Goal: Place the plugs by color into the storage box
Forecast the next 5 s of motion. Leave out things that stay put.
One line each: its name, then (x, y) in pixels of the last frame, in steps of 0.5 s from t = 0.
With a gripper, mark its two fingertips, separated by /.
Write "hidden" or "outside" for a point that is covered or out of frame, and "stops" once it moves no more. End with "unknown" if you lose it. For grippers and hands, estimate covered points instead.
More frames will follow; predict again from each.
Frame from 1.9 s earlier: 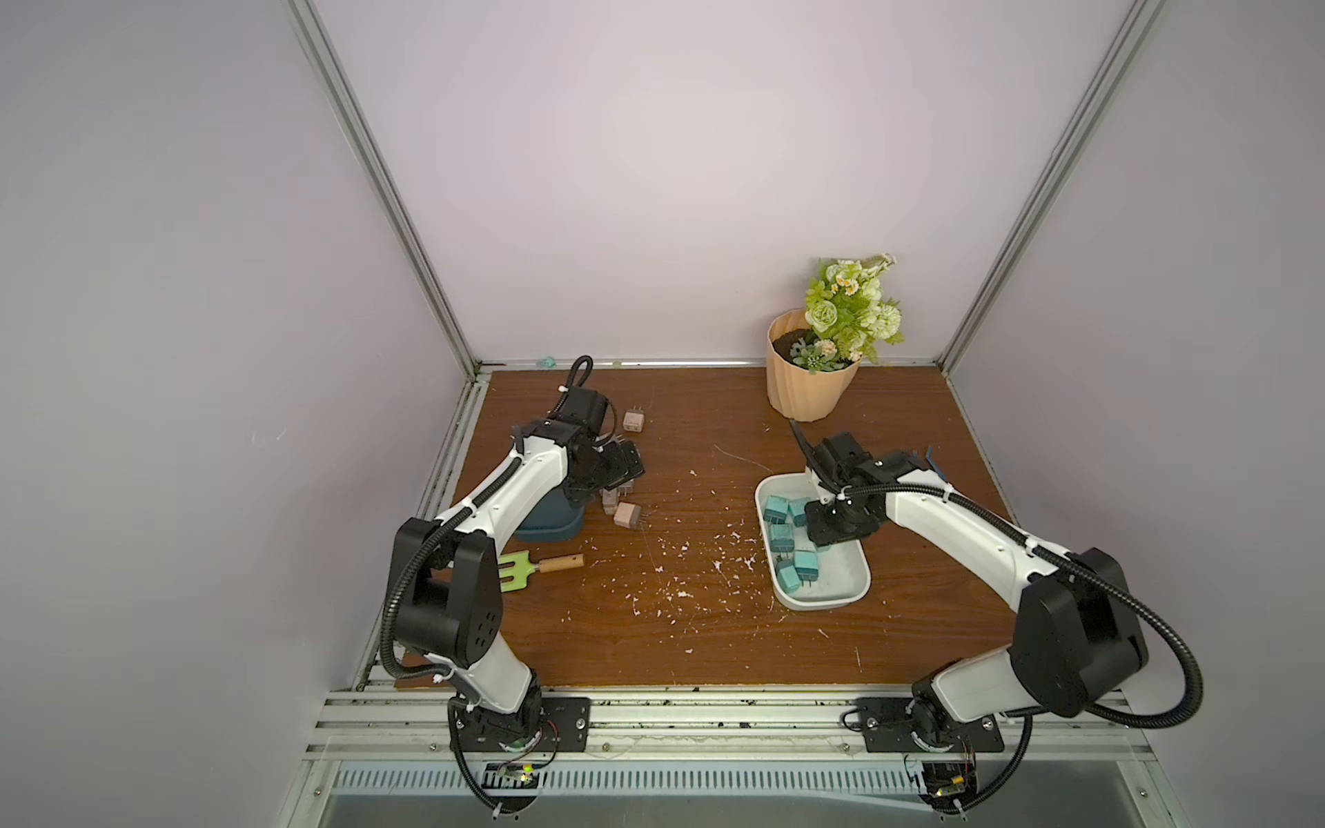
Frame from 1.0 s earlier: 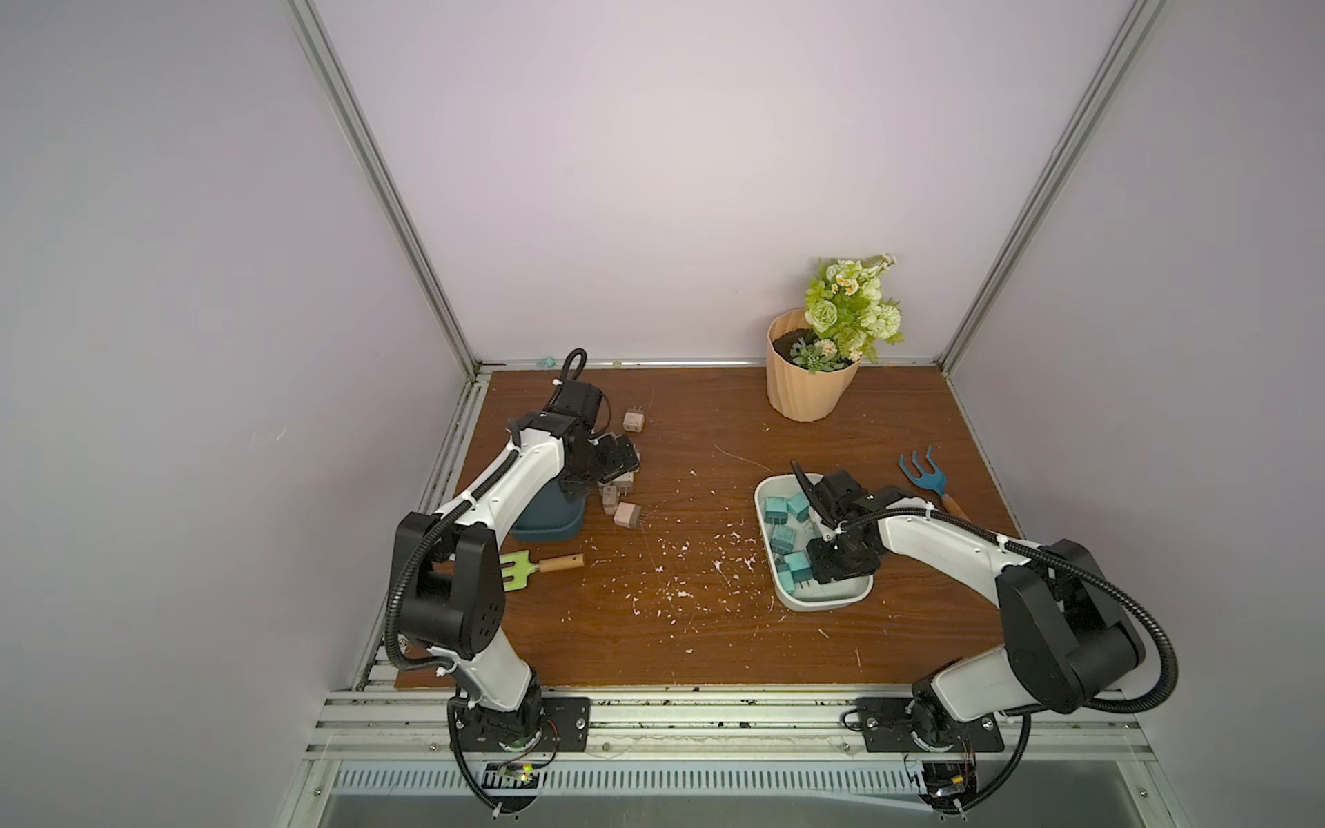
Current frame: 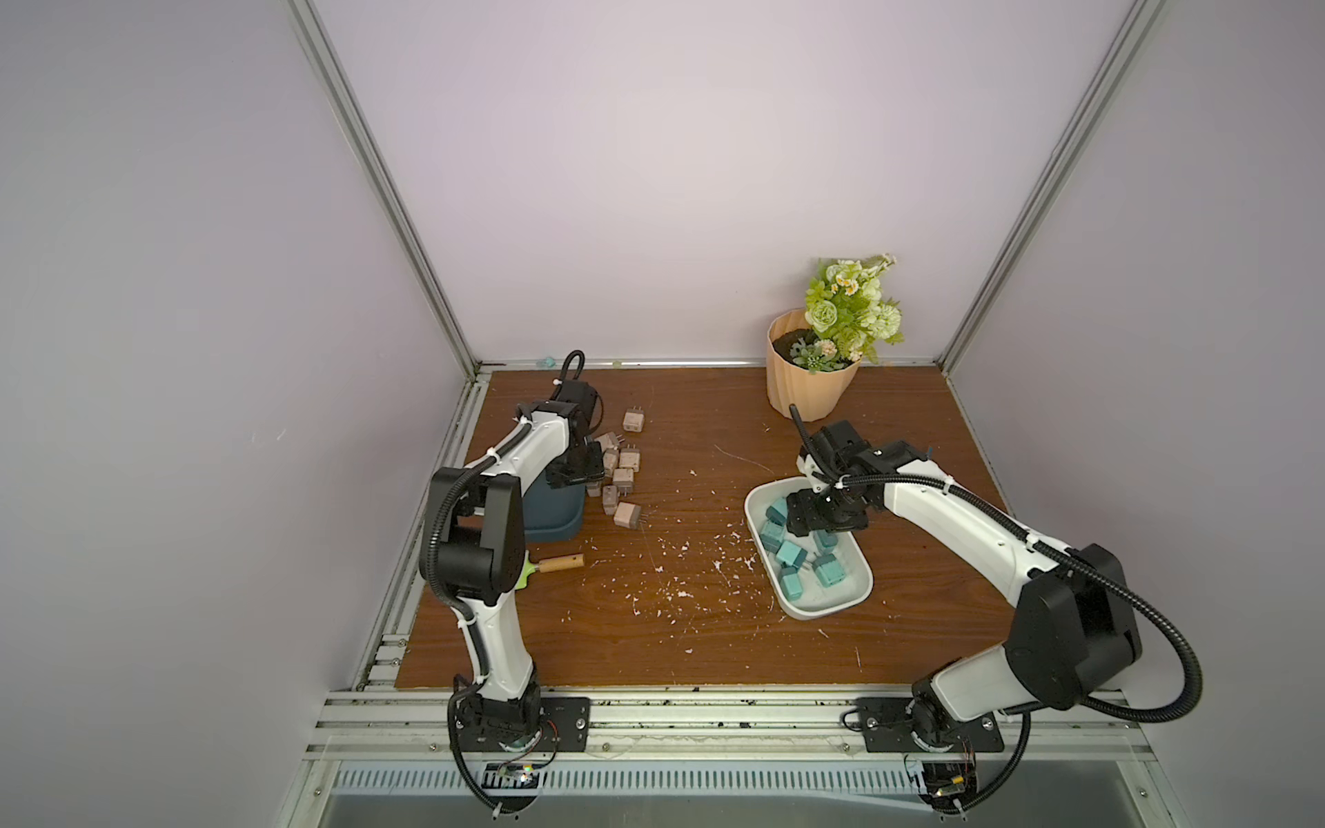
robot's left gripper: (570, 481)/(594, 475) (591, 485)/(610, 480) (589, 487)/(623, 476) (614, 507)/(647, 482) (623, 514)/(647, 486) (629, 512)/(649, 485) (626, 513)/(645, 484) (628, 522)/(646, 493) (634, 520)/(647, 503) (635, 525)/(650, 509) (638, 509)/(654, 495)
robot's right gripper: (785, 524)/(822, 520) (744, 510)/(778, 504) stops

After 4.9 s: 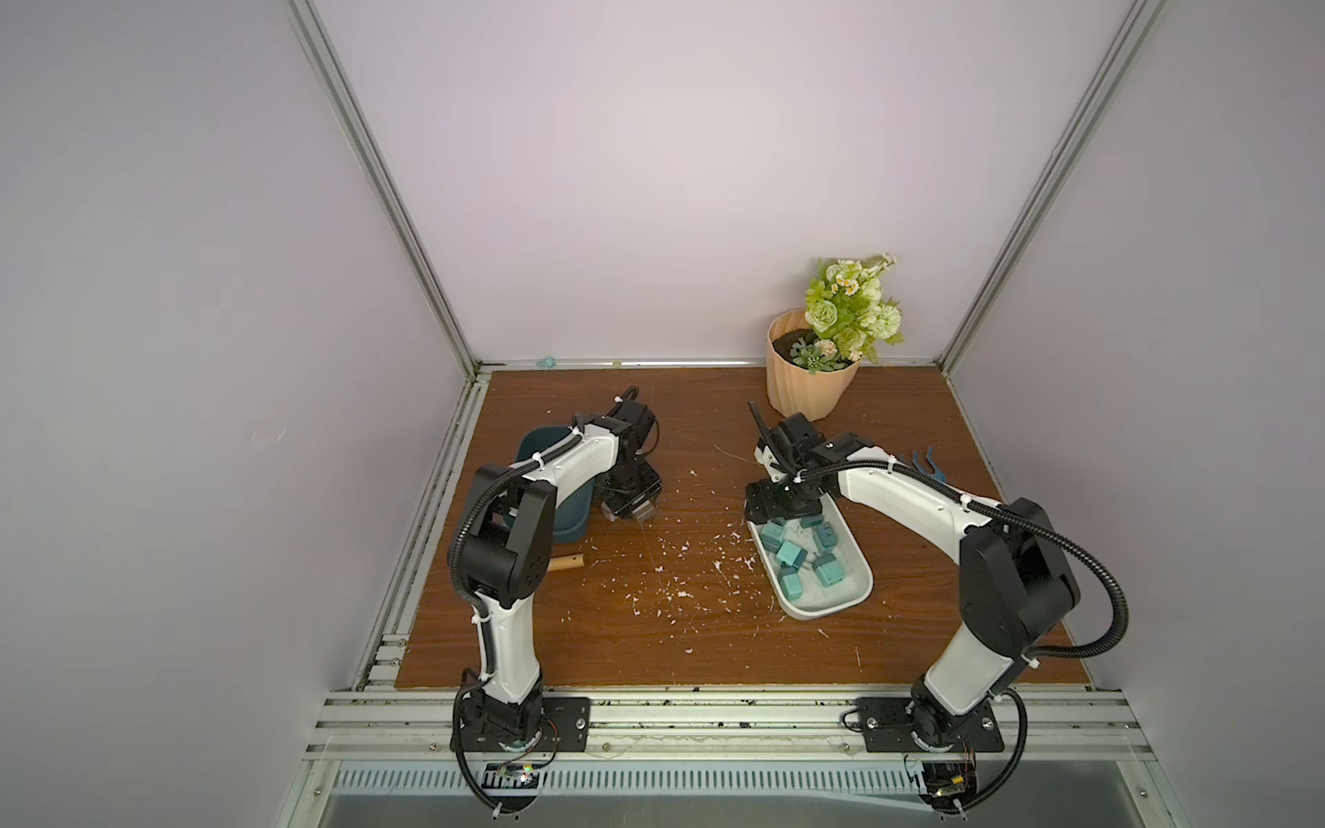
dark blue storage box: (551, 486) (551, 486) (551, 486) (551, 486) (551, 486) (551, 486) (544, 488) (533, 489) (524, 489) stops
pink plug: (640, 507) (594, 481) (551, 459) (552, 473) (551, 470) (551, 470) hidden hidden hidden hidden hidden
robot's left gripper: (637, 512)/(653, 498) (630, 472)/(647, 459) (543, 462)/(560, 449) (546, 476)/(565, 463) (542, 464)/(577, 438) (575, 497)/(611, 475) (568, 489)/(600, 471) (544, 490)/(575, 472) (600, 459)/(642, 450) (603, 482)/(646, 483) (609, 517)/(637, 518)

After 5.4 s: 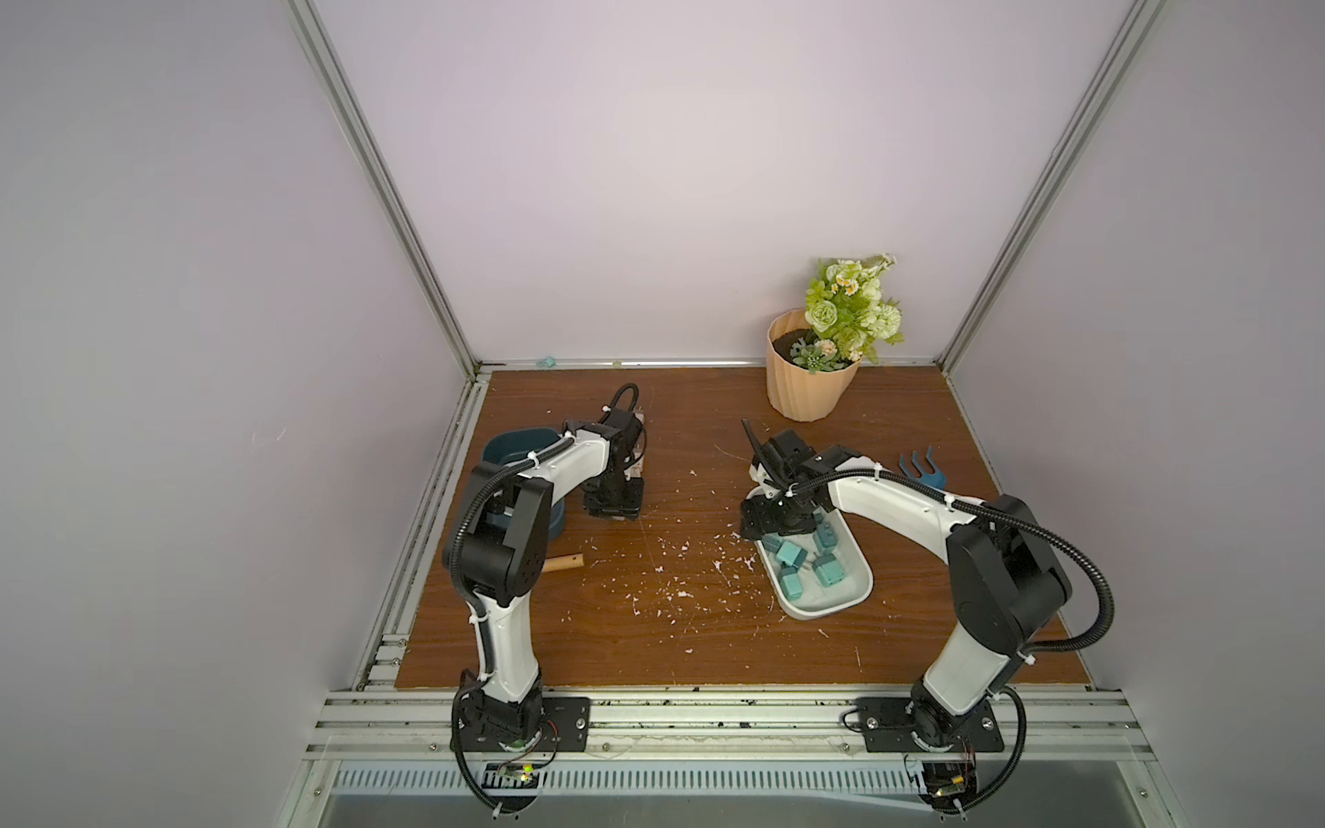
pink plug: (613, 507) (613, 507) (607, 499) (567, 490) (521, 500) (523, 513) (524, 511) (524, 509) hidden hidden hidden
robot's left gripper: (616, 514)/(637, 514) (618, 514)/(634, 513) (620, 503)/(633, 502) (563, 484)/(578, 480) (518, 513)/(534, 508) (517, 531)/(538, 524) (499, 499)/(536, 487) (579, 456)/(621, 449) (625, 467)/(659, 463) (626, 485)/(653, 482) (624, 485)/(655, 483)

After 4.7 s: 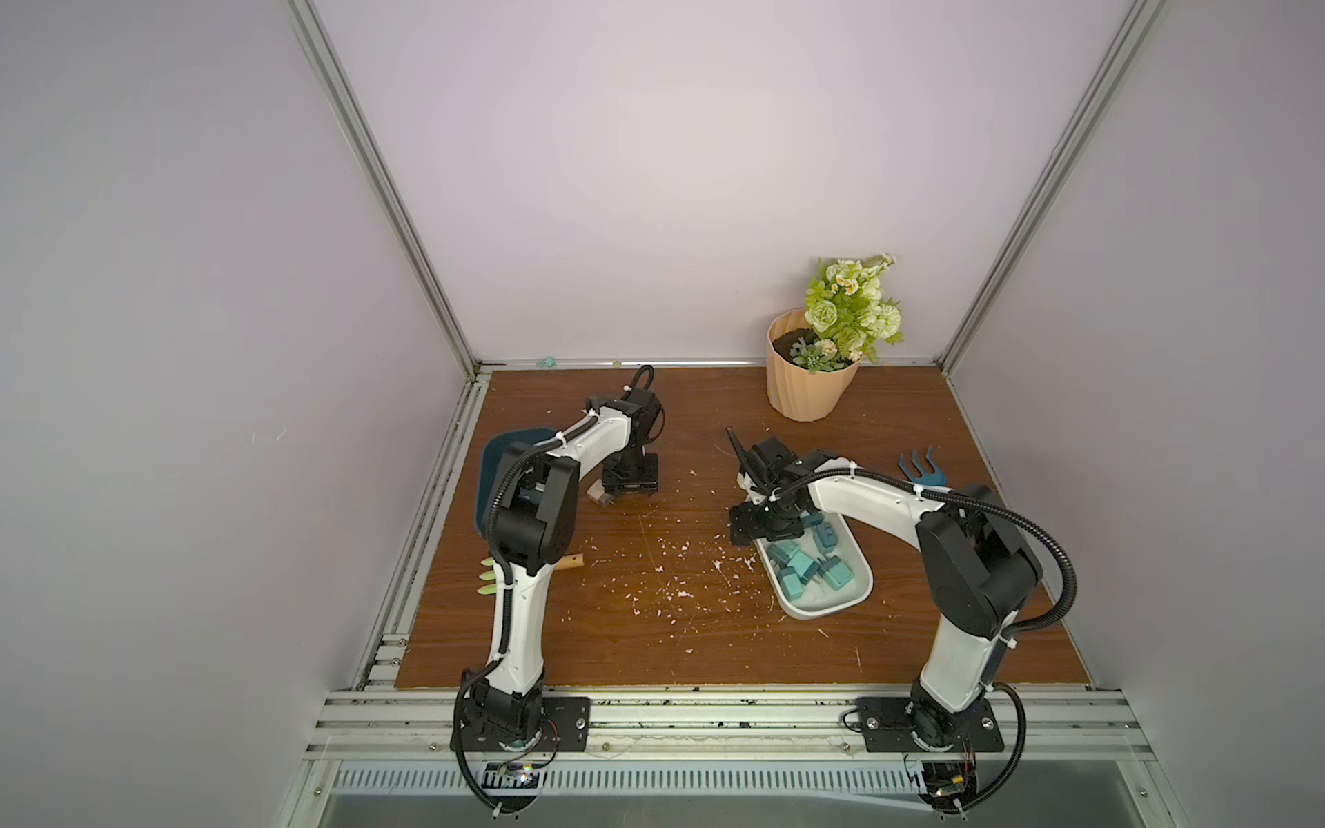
pink plug: (633, 484) (633, 484) (633, 482) (633, 478) hidden hidden (544, 472) (544, 472) (544, 472) (544, 472) hidden
robot's left gripper: (626, 492)/(651, 489) (626, 481)/(655, 478) (629, 484)/(649, 482) (621, 463)/(641, 461) (544, 456)/(565, 450) (536, 467)/(556, 462) (533, 476)/(561, 469) (524, 461)/(558, 449) (582, 477)/(613, 455) (588, 492)/(614, 467) (593, 496)/(615, 474)

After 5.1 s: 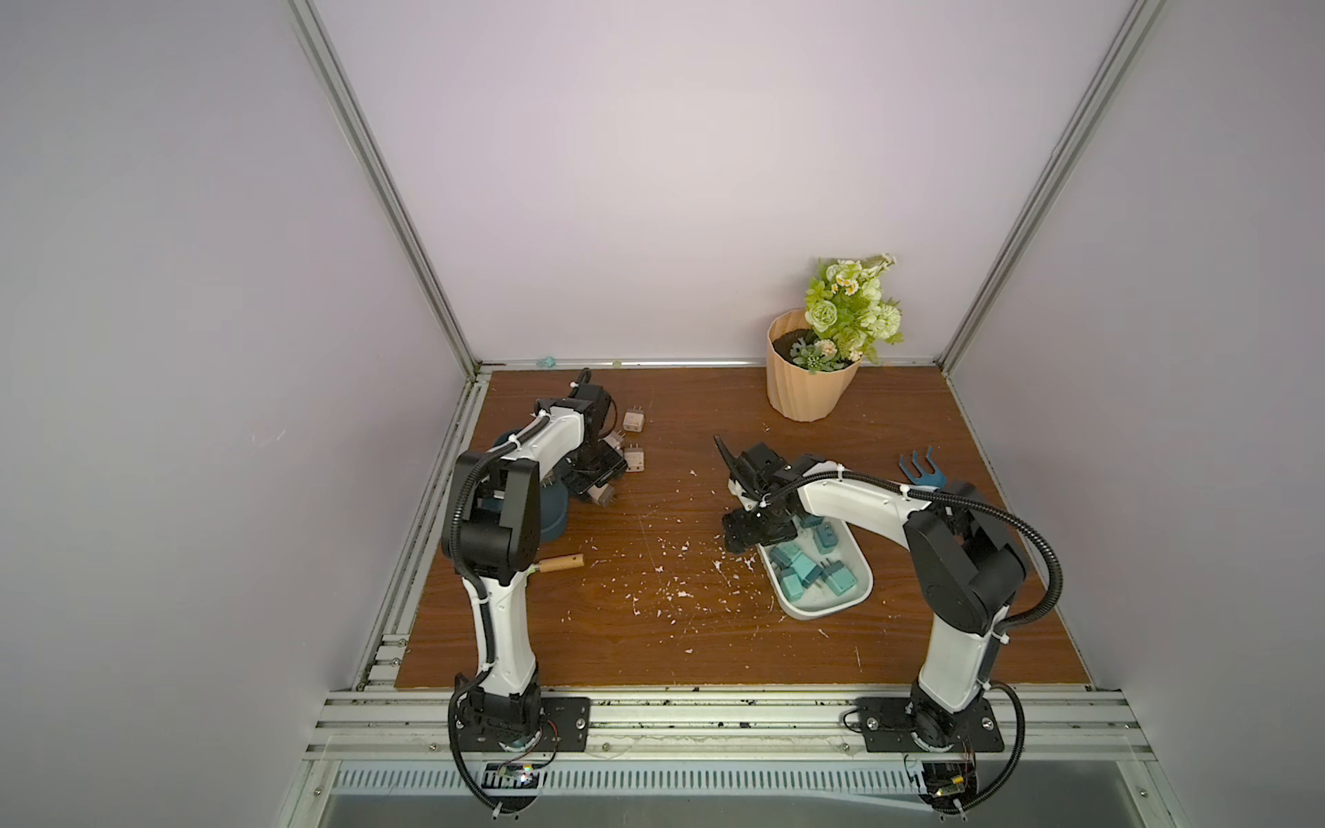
pink plug: (598, 493) (598, 497) (604, 499) (604, 496) (604, 496) (604, 499) (607, 480) (549, 443) (540, 457) (532, 471) (530, 476)
robot's left gripper: (593, 498)/(615, 477) (594, 502)/(610, 487) (600, 503)/(617, 488) (603, 477)/(622, 459) (599, 498)/(622, 479) (600, 502)/(616, 490) (601, 481)/(618, 469) (523, 462)/(539, 448) (521, 468)/(537, 456) (519, 480)/(543, 465) (510, 441)/(545, 421)

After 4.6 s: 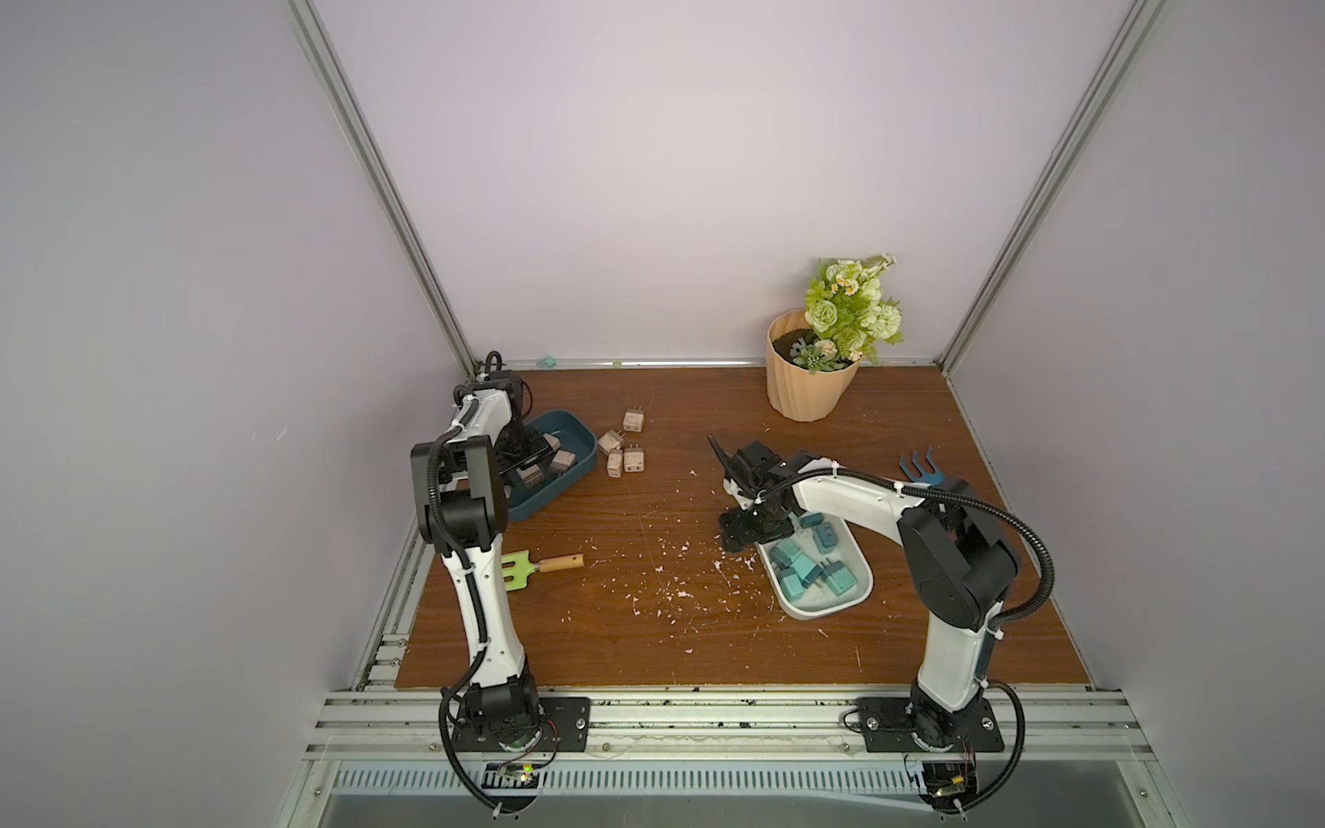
robot's left gripper: (515, 482)/(544, 463) (526, 433)/(562, 418) (554, 476)/(591, 471) (529, 459)/(562, 445) (583, 449)/(617, 439) (594, 437)/(626, 426) (629, 442)/(660, 434) (606, 457)/(637, 449) (601, 461)/(628, 455) (614, 462)/(627, 460) (610, 455)/(622, 452)

